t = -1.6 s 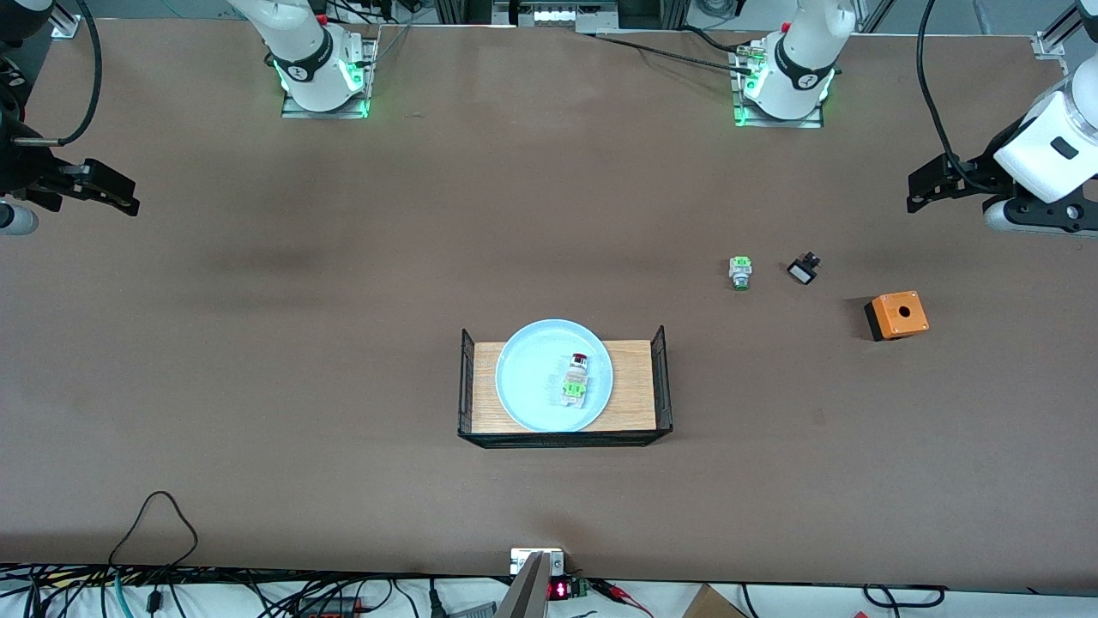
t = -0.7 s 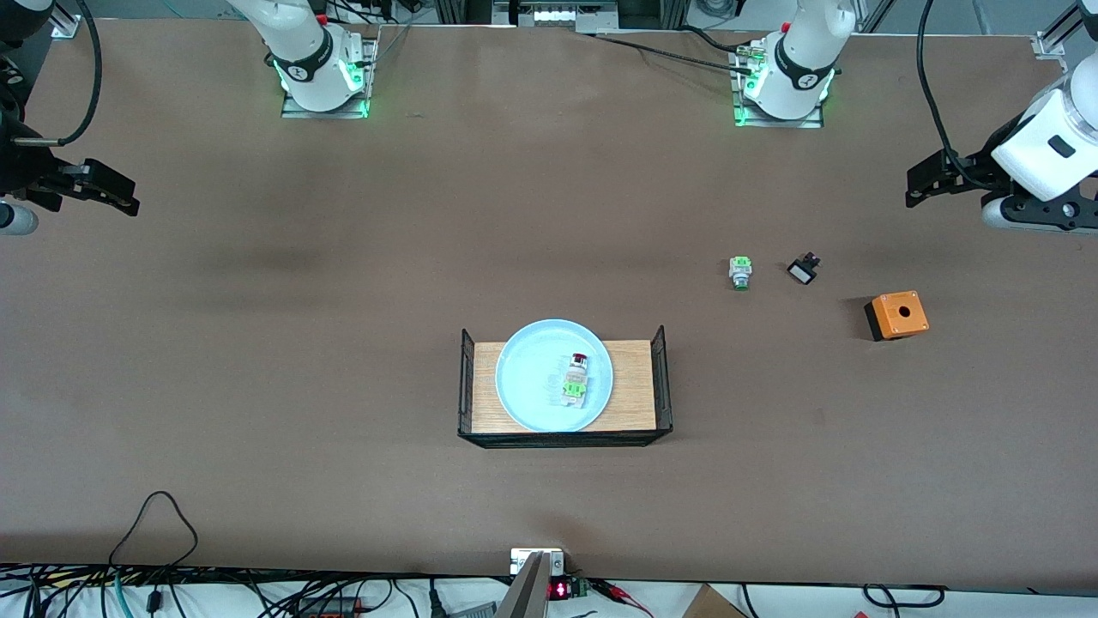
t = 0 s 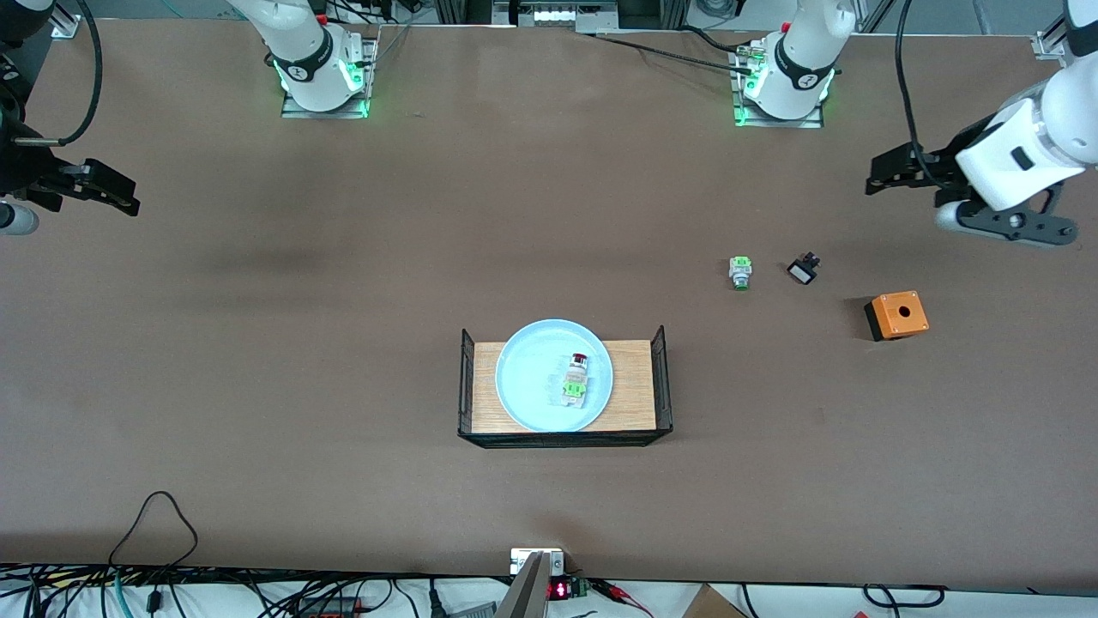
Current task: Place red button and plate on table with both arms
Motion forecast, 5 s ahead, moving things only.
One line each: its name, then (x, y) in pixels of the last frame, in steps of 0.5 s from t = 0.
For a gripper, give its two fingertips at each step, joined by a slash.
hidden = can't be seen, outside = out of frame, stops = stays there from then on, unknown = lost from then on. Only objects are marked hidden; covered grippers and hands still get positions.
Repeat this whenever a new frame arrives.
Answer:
robot's left gripper: (868, 188)/(932, 200) (740, 192)/(796, 222) (626, 251)/(677, 285) (543, 298)/(597, 321) (535, 334)/(587, 351) (542, 357)/(596, 367) (537, 366)/(588, 375) (550, 377)/(573, 381) (562, 379)/(585, 383) (603, 307)/(629, 309) (706, 285)/(731, 295)

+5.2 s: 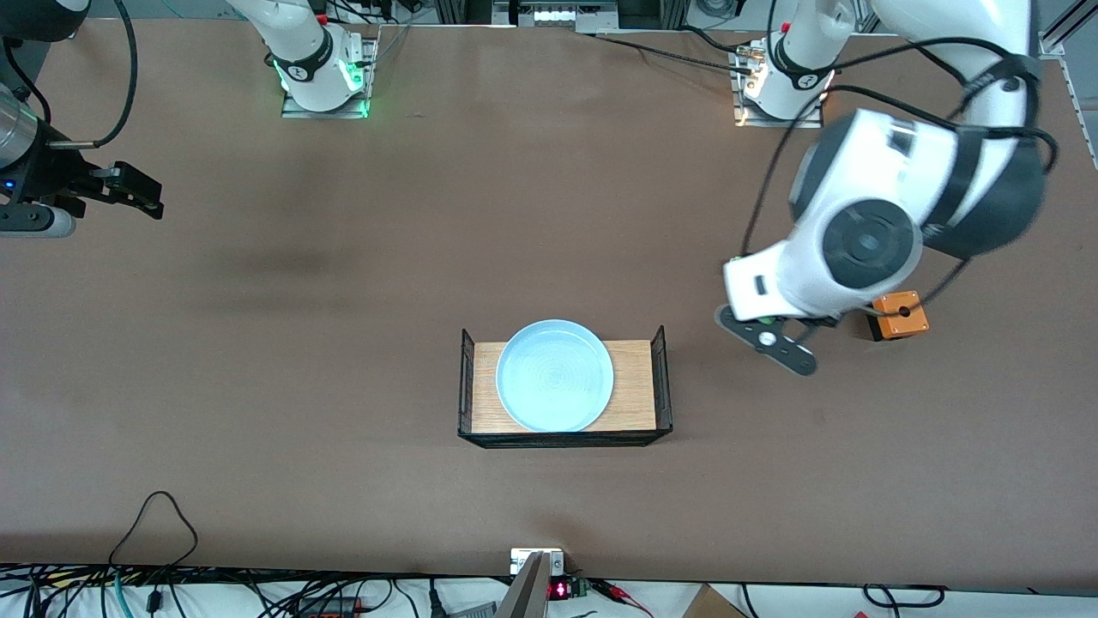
robot's left gripper: (760, 292)/(784, 306) (846, 327)/(863, 345) (844, 333)/(857, 352) (815, 333)/(825, 350) (813, 331)/(826, 353) (809, 320)/(831, 361) (819, 286)/(853, 326) (840, 255)/(898, 275) (875, 219)/(943, 229) (926, 205)/(994, 209) (919, 207)/(990, 211)
robot's right gripper: (87, 212)/(158, 213) (182, 192)/(246, 205) (288, 194)/(344, 209) (375, 213)/(427, 233) (424, 224)/(466, 255) (476, 259)/(509, 297) (491, 295)/(521, 333) (502, 306)/(529, 345) (501, 328)/(525, 367) (512, 323)/(536, 359) (515, 329)/(534, 357)

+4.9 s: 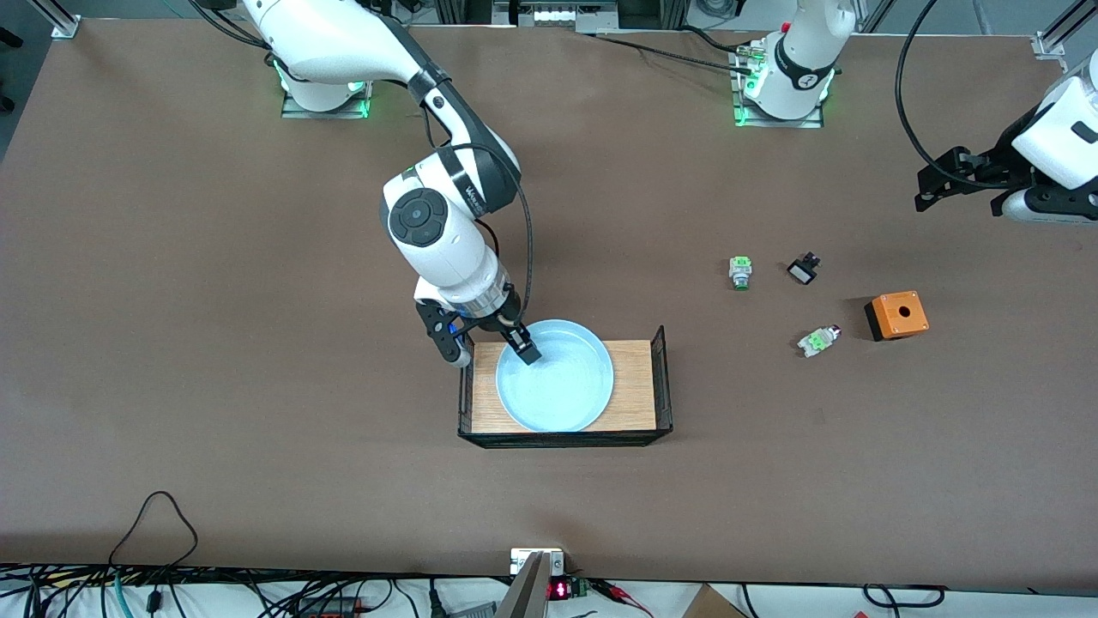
light blue plate: (554, 376) (556, 378) (559, 379) (564, 376) (544, 347) (446, 313) (380, 297) (330, 286) (281, 275) (286, 273) (292, 272)
robot's right gripper: (514, 328)/(534, 357) (526, 341)/(529, 345) (528, 341)/(530, 343) (532, 334)/(533, 336) (510, 309)/(511, 311) (398, 278)/(400, 279) (269, 279)/(271, 280) (213, 270)/(215, 270) (225, 273)/(227, 273) (242, 274)/(244, 274) (245, 274)/(247, 274)

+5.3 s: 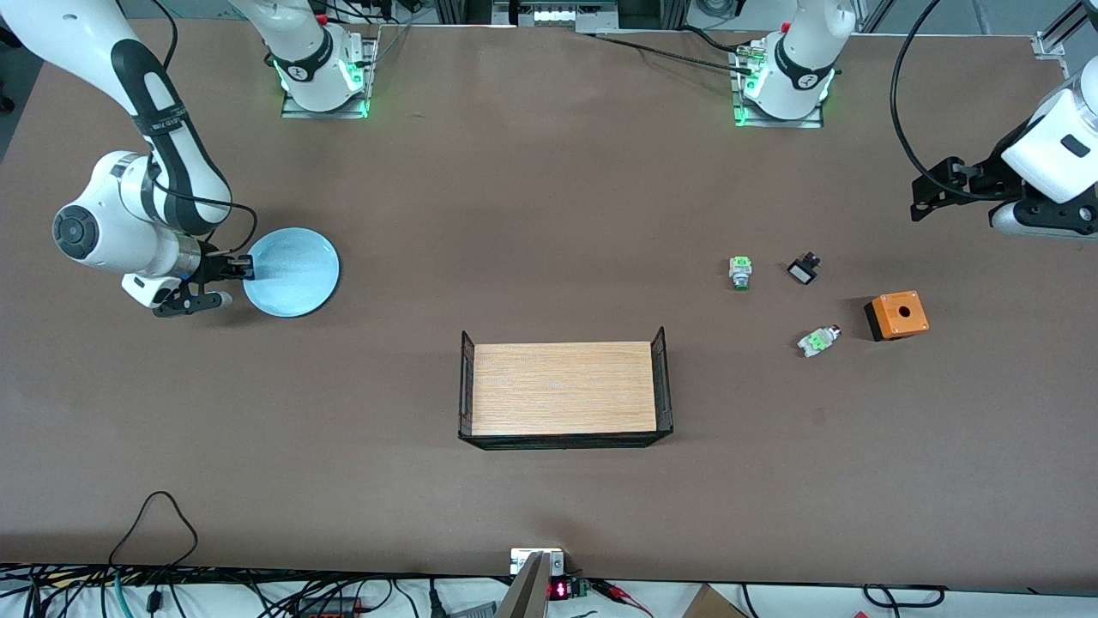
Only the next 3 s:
robot's right gripper: (248, 276)/(250, 276) (226, 273)/(253, 269) (183, 271)/(230, 269) (155, 264)/(211, 265) (71, 242)/(138, 246) (58, 226)/(124, 233) (58, 217)/(125, 222)

